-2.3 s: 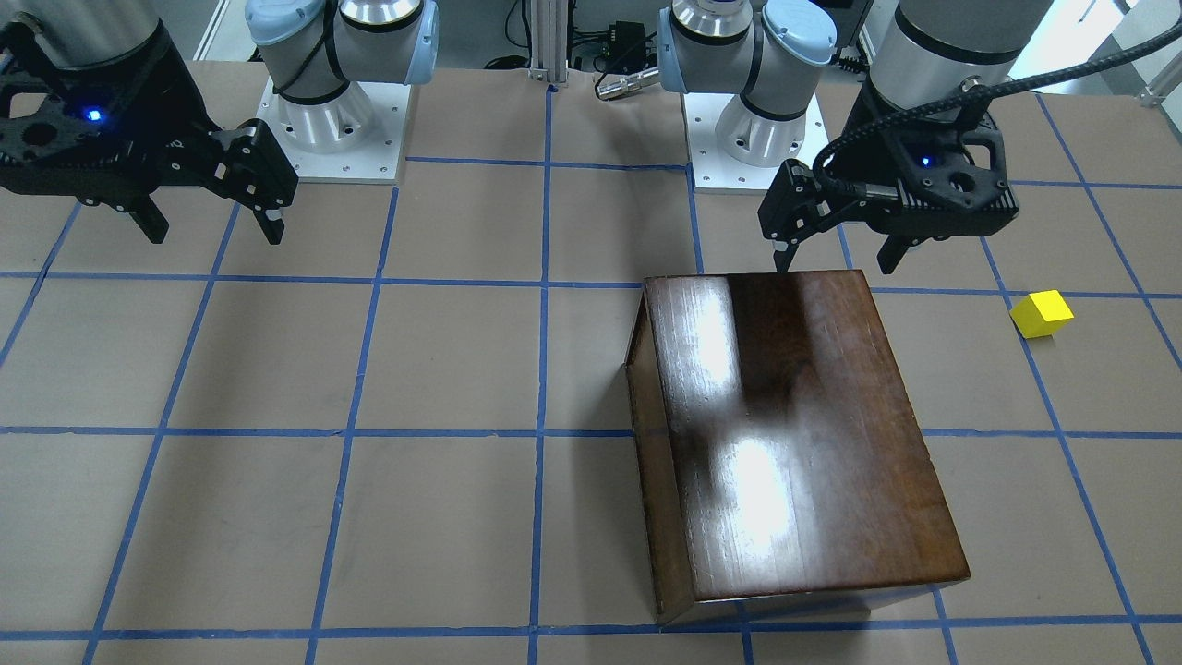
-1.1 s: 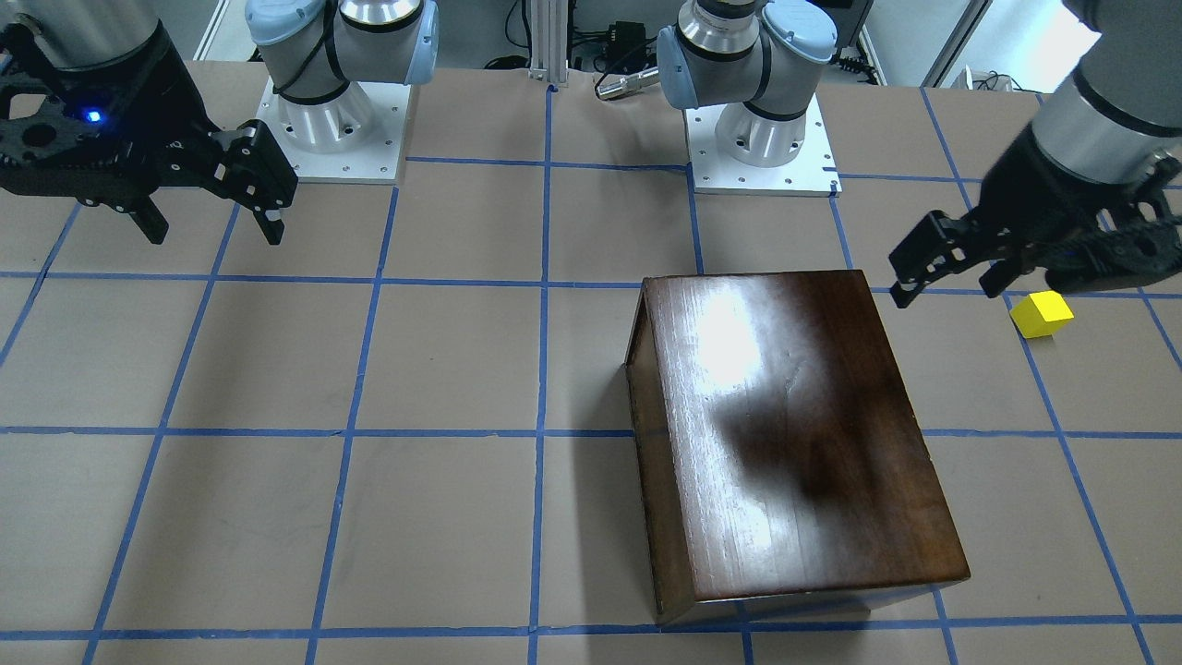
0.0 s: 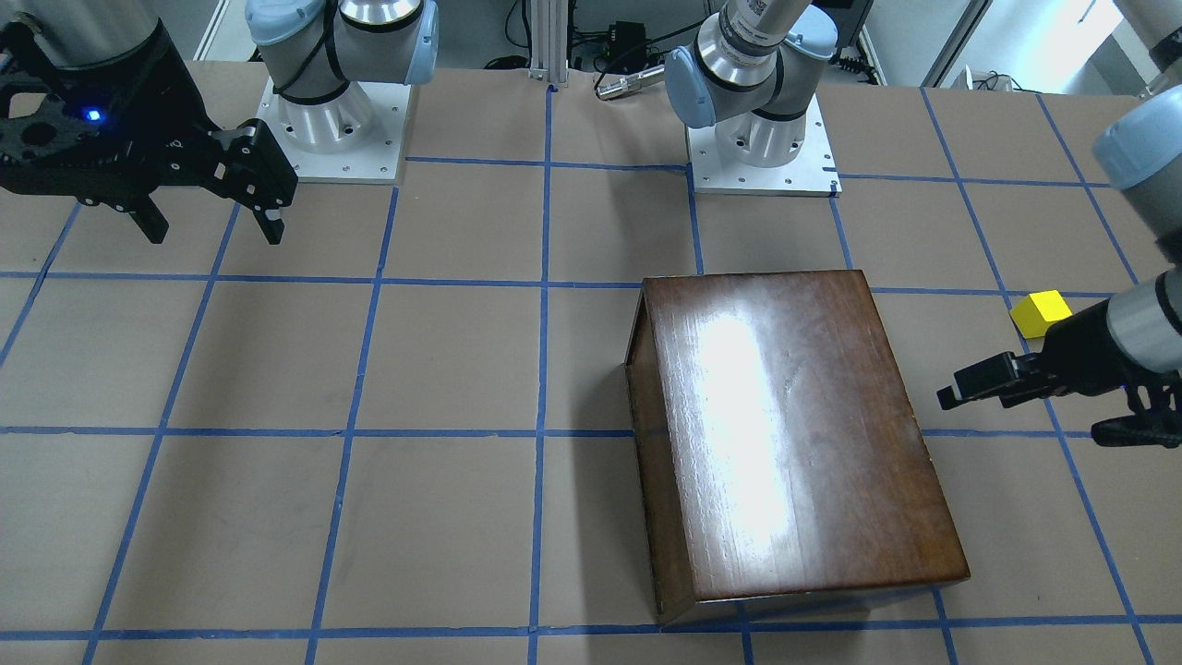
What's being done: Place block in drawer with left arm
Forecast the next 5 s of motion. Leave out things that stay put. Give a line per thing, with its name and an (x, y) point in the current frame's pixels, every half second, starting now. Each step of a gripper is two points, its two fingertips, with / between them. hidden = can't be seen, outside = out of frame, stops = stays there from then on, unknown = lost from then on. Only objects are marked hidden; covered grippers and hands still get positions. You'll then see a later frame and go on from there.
wooden drawer with metal handle: hidden hidden hidden hidden hidden hidden hidden hidden (834, 430) (856, 428) (877, 427)
robot's left gripper: (997, 399)/(941, 400) (963, 420)/(912, 419) (955, 434)/(904, 430) (944, 435)/(895, 431) (942, 437)/(893, 433) (945, 439)/(896, 435) (957, 441)/(908, 437) (968, 440)/(920, 438) (982, 438)/(935, 437) (1008, 429)/(963, 430) (1022, 422)/(979, 425)

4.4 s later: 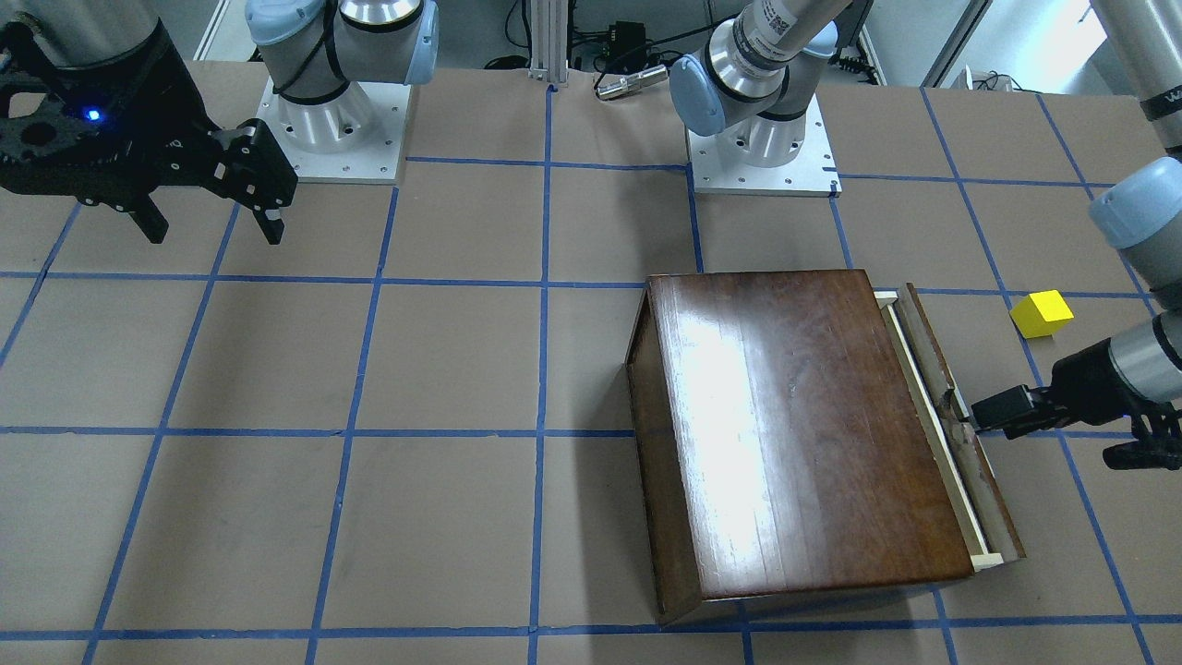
wooden drawer with metal handle: (853, 429) (874, 427) (887, 426) (897, 425) stops
robot's left gripper: (1004, 430)/(958, 431) (1020, 423)/(976, 426) (1033, 420)/(989, 422) (1049, 414)/(1002, 417) (1058, 412)/(1009, 415) (1077, 399)/(1027, 402) (1124, 350)/(1062, 336) (1104, 300)/(1049, 266) (1083, 297)/(1036, 251) (1067, 307)/(1032, 259) (1060, 314)/(1030, 265)

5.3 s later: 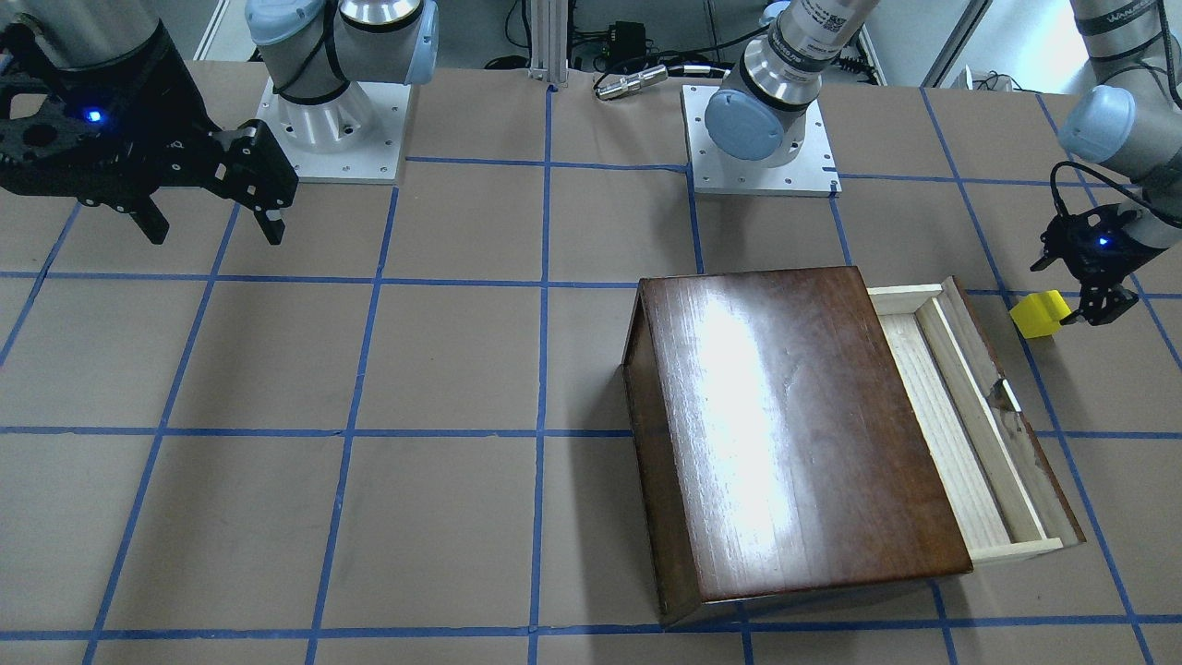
yellow block: (1042, 314) (1042, 314) (1040, 312) (1037, 310) (1055, 309) (1088, 311) (1099, 322) (1055, 355) (1012, 388) (979, 409) (955, 412)
robot's left gripper: (1061, 321)/(1034, 272) (1057, 330)/(1033, 281) (1047, 335)/(1024, 287) (1039, 333)/(1020, 294) (1036, 329)/(1022, 301) (1080, 332)/(1061, 304) (1127, 336)/(1102, 301) (1097, 357)/(1072, 315) (1017, 411)/(996, 366) (978, 444)/(961, 400) (954, 439)/(940, 397)

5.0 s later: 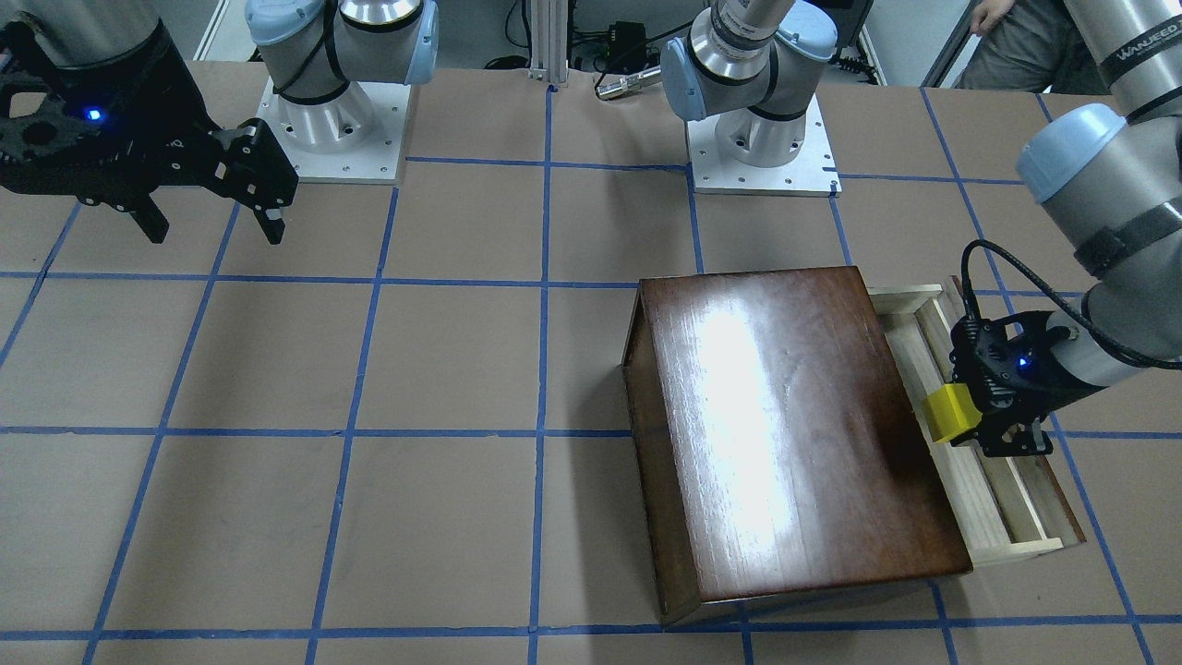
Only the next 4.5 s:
yellow block: (955, 412) (945, 399) (935, 386) stops
robot's left gripper: (954, 439)/(940, 397) (938, 420)/(925, 379) (927, 407)/(916, 368) (937, 423)/(917, 356) (964, 407)/(936, 337) (968, 359)/(916, 290) (874, 312)/(806, 253) (826, 271)/(742, 236) (808, 241)/(719, 232) (845, 258)/(753, 256)

